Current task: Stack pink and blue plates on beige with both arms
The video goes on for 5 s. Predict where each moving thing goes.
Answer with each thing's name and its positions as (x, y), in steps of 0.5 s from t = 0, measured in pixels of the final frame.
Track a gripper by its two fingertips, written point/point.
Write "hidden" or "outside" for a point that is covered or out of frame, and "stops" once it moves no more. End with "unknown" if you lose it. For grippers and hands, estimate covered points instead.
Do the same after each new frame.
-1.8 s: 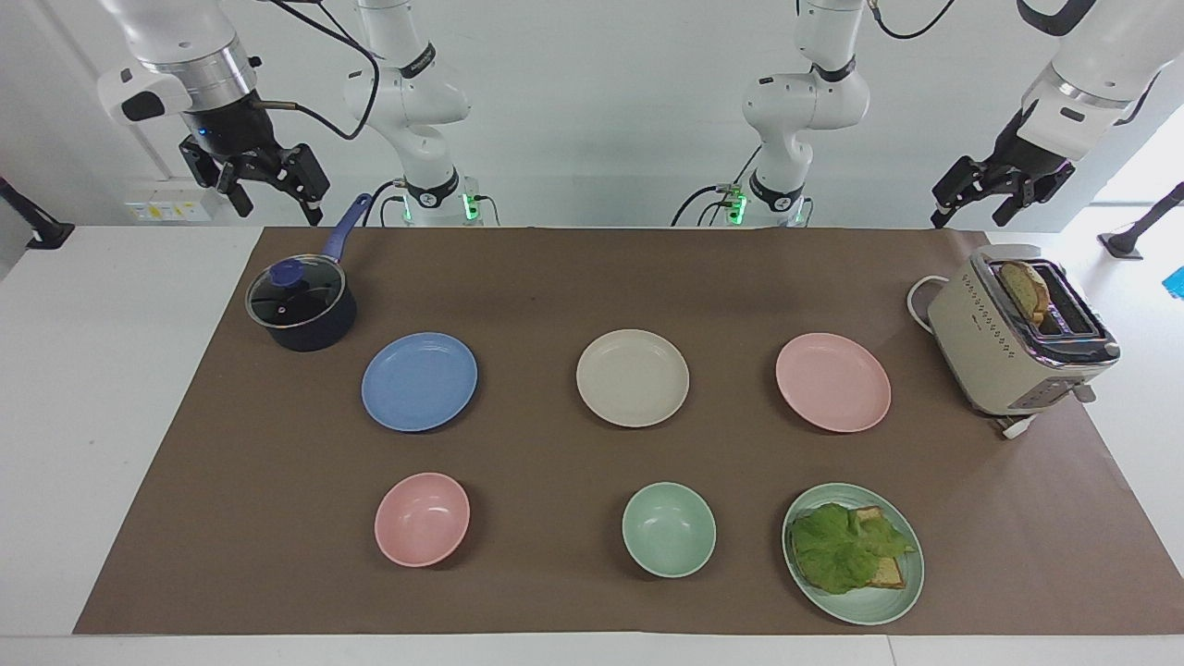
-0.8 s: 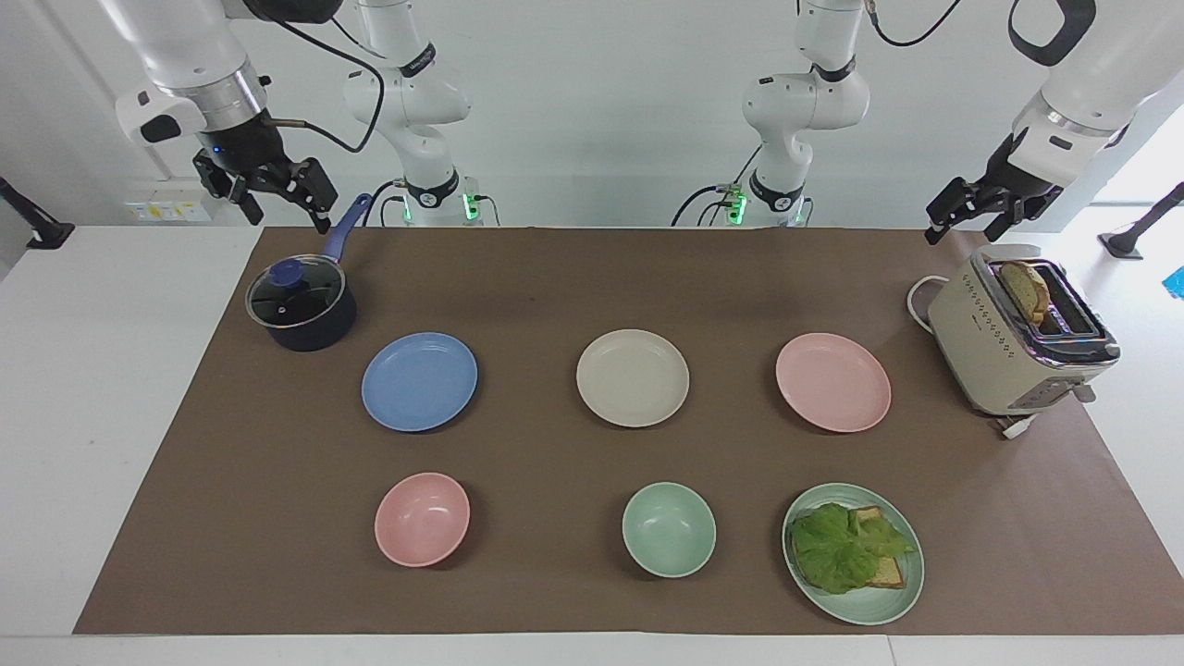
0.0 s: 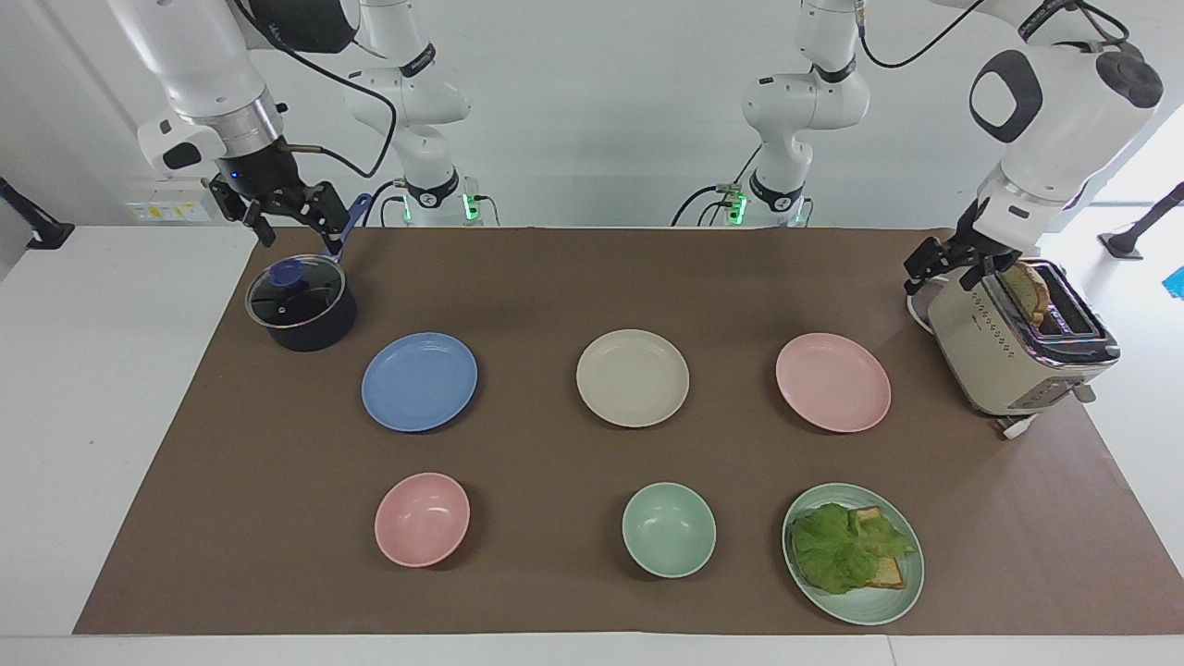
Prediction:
pink plate: (832, 381) (832, 381) (832, 381) (832, 381) (832, 381) (831, 375) (827, 361) (762, 338) (690, 343) (654, 357) (633, 369)
robot's left gripper: (912, 291)/(962, 286) (880, 339)/(926, 333) (867, 359)/(911, 353) (859, 373)/(901, 366) (870, 374)/(881, 372) (878, 369)/(881, 369) (878, 348)/(881, 348) (813, 324)/(816, 324) (743, 331)/(746, 331) (695, 357)/(697, 357) (682, 360)/(685, 360)

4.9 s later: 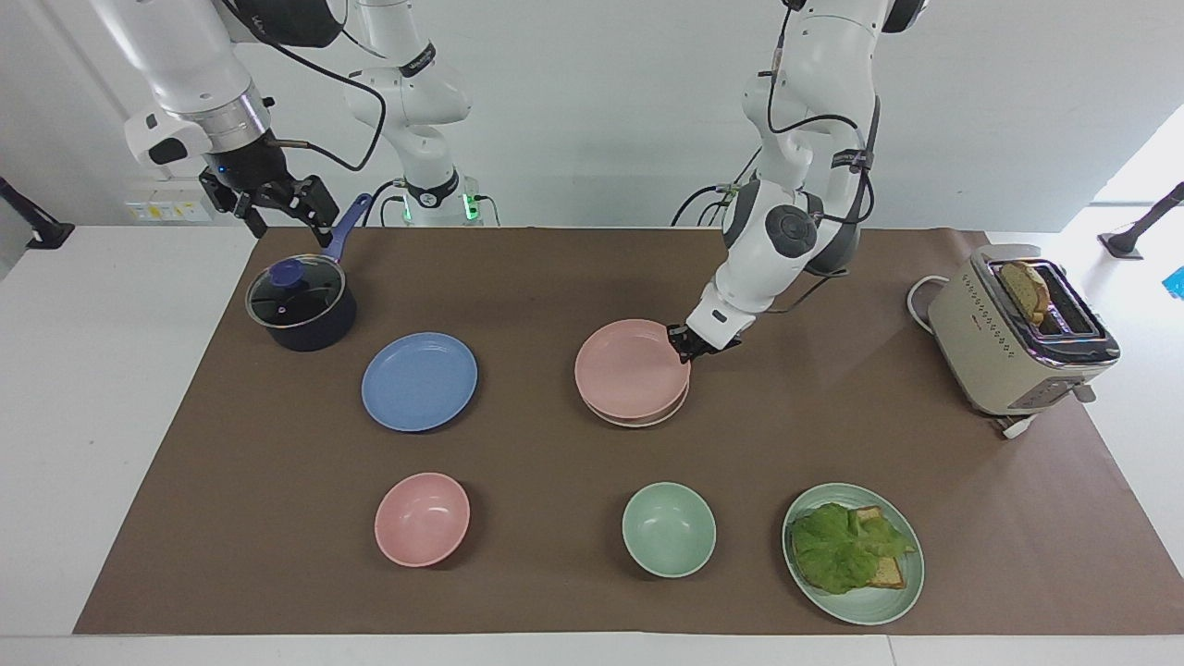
blue plate: (420, 381) (420, 381) (420, 381) (420, 381) (420, 381) (420, 381) (416, 378) (421, 367) (468, 347) (542, 327) (595, 328)
robot's left gripper: (682, 359)/(685, 360) (671, 361)/(697, 361) (718, 360)/(766, 357) (840, 347)/(892, 344) (891, 305)/(947, 302) (907, 262)/(969, 259) stops
robot's right gripper: (263, 233)/(324, 242) (264, 238)/(325, 246) (276, 271)/(335, 279) (289, 302)/(347, 307) (316, 365)/(369, 366) (335, 373)/(383, 373) (355, 375)/(367, 375) (358, 371)/(361, 371) (406, 343)/(409, 342) (482, 333)/(485, 333) (534, 335)/(537, 334)

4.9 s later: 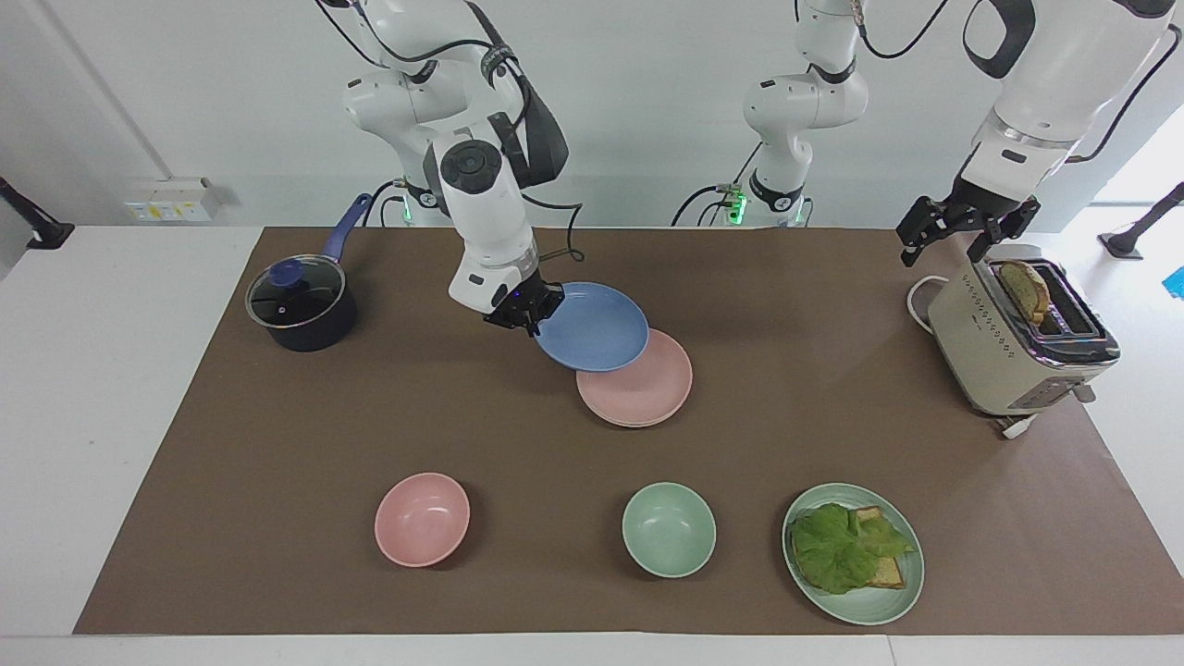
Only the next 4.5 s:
blue plate: (592, 326) (618, 346) (623, 348) stops
robot's right gripper: (532, 333)/(534, 332) (562, 351)/(565, 351) (568, 354)/(570, 353) (563, 357)/(570, 355) (546, 361)/(591, 350) (474, 369)/(530, 360) (393, 338)/(453, 336) (326, 267)/(386, 273) (265, 189)/(323, 201) (217, 176)/(274, 190)

